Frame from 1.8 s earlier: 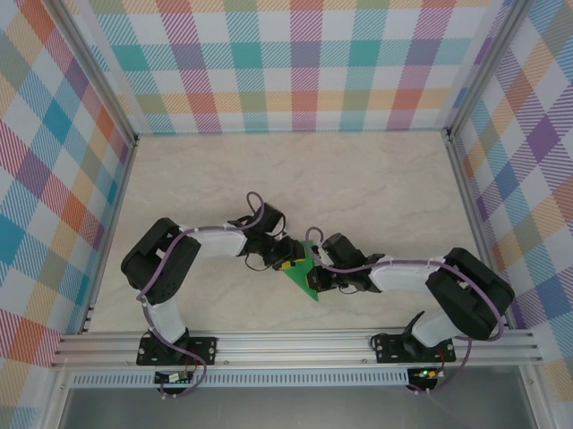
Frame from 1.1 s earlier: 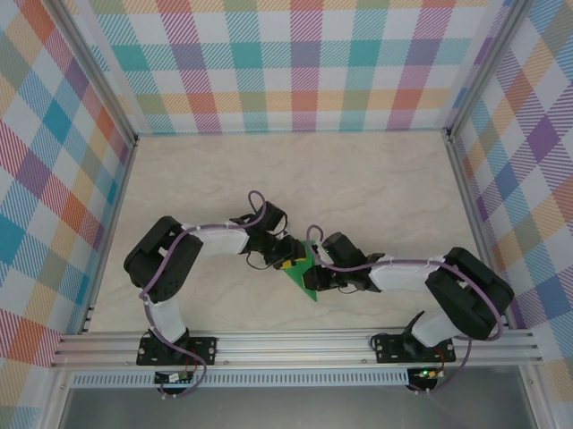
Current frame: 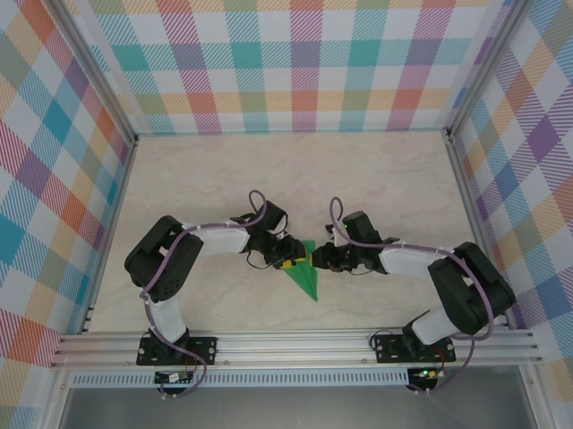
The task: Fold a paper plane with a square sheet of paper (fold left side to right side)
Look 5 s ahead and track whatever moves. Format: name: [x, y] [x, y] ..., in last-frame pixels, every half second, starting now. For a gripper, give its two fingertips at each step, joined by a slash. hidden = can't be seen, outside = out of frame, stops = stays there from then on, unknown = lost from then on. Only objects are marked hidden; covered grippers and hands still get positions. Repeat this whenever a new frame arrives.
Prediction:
robot's left gripper: [295, 265]/[305, 260] [295, 265]/[304, 260] [295, 265]/[304, 260] [295, 265]/[304, 260] [295, 264]/[305, 260] [304, 247]/[308, 245] [305, 257]/[307, 256] stops
robot's right gripper: [310, 263]/[314, 264] [310, 263]/[310, 263] [314, 264]/[314, 264] [314, 265]/[314, 265] [315, 266]/[315, 266] [314, 266]/[314, 266] [314, 266]/[314, 266] [315, 266]/[315, 266] [314, 261]/[319, 262] [311, 267]/[315, 268] [308, 279]/[312, 280]

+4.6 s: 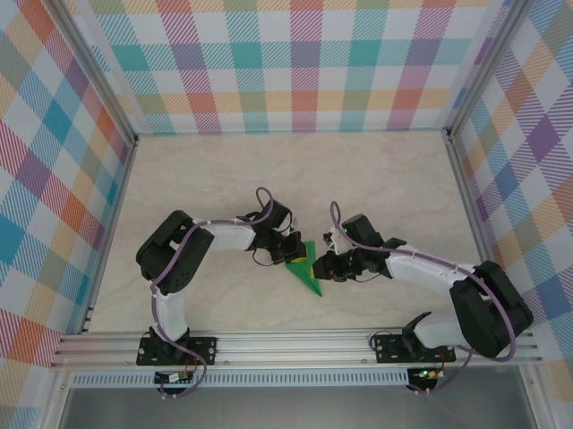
robot's right gripper: [311, 275]/[316, 276] [308, 280]/[312, 281] [308, 285]/[311, 286] [308, 291]/[311, 292] [308, 294]/[312, 295] [311, 283]/[320, 284] [316, 290]/[321, 291] [312, 292]/[313, 292] [309, 290]/[315, 289] [308, 271]/[310, 272] [309, 273]/[310, 273]

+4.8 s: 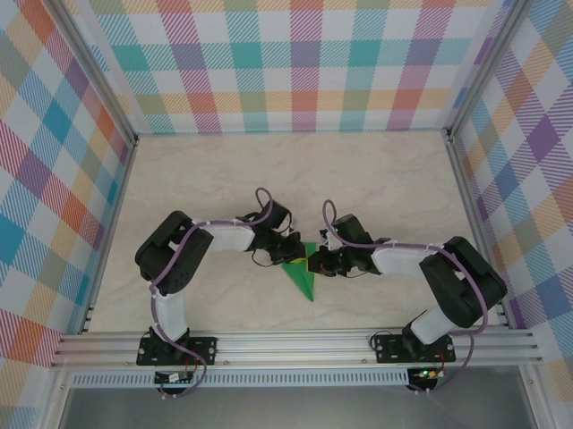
robot's right gripper: [306, 269]/[308, 270] [310, 274]/[311, 274] [311, 274]/[311, 274] [311, 274]/[311, 274] [311, 268]/[313, 269] [312, 286]/[313, 286] [307, 288]/[307, 288] [304, 289]/[304, 290] [303, 293]/[303, 293] stops

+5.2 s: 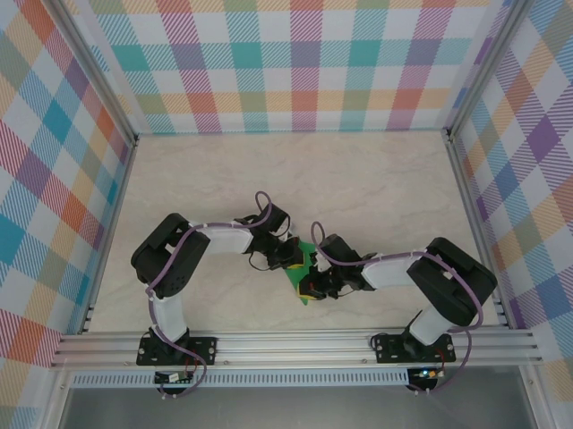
robot's right gripper: [299, 295]/[299, 295] [297, 297]/[298, 297] [298, 300]/[298, 300] [299, 305]/[299, 305] [317, 279]/[317, 279] [302, 288]/[302, 288] [303, 294]/[303, 294] stops

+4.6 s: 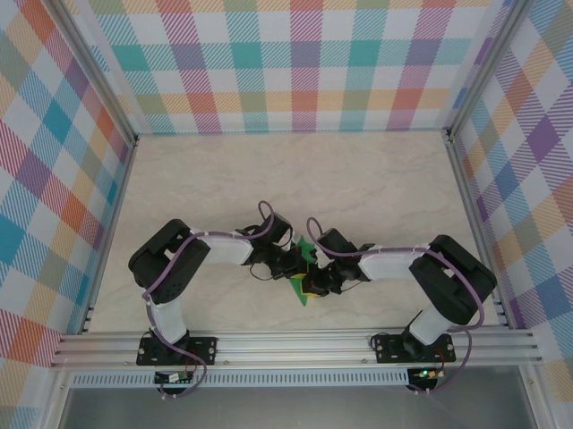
green folded paper: [301, 266] [301, 266] [301, 266] [301, 266] [302, 265] [302, 265] [302, 265] [302, 255] [299, 211] [294, 198] [296, 198]
robot's left gripper: [307, 275]/[307, 275] [303, 265]/[303, 265] [301, 250]/[301, 250] [293, 233]/[293, 233] [277, 217]/[285, 213] [289, 259]/[298, 255] [303, 253]/[309, 251] [306, 247]/[306, 247] [296, 188]/[296, 188] [296, 180]/[296, 180] [298, 181]/[298, 181]
robot's right gripper: [304, 293]/[304, 293] [304, 294]/[304, 294] [304, 294]/[304, 294] [303, 294]/[303, 294] [299, 269]/[314, 271] [339, 256]/[362, 263] [347, 262]/[368, 270] [338, 263]/[357, 270] [312, 230]/[319, 231] [305, 227]/[304, 222] [309, 226]/[311, 221]

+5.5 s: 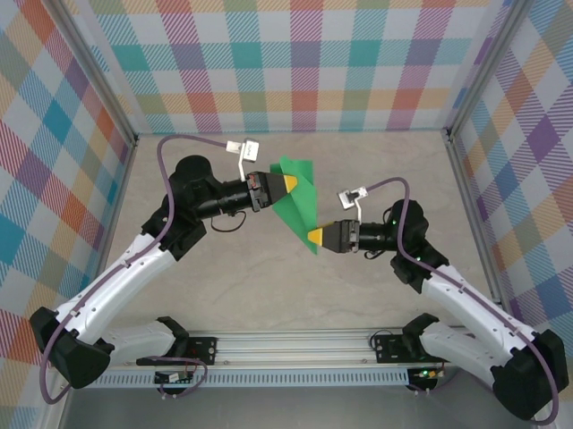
green folded paper: [296, 198] [297, 200] [297, 205] [299, 207] [302, 218] [305, 230] [302, 243] [296, 257] stops
robot's left gripper: [296, 181]/[296, 181] [296, 181]/[296, 181] [297, 188]/[297, 188] [296, 187]/[298, 187] [236, 191]/[258, 193] [184, 198]/[213, 196] [171, 201]/[201, 197] [176, 201]/[208, 196] [204, 220]/[235, 213] [239, 248]/[265, 239] [270, 255]/[293, 247]
robot's right gripper: [309, 236]/[309, 234] [305, 231]/[304, 228] [306, 227]/[306, 224] [306, 227]/[306, 226] [313, 227]/[313, 227] [315, 237]/[315, 237] [307, 253]/[307, 253] [286, 289]/[300, 265] [301, 274]/[331, 256] [342, 252]/[371, 259] [340, 254]/[364, 265]

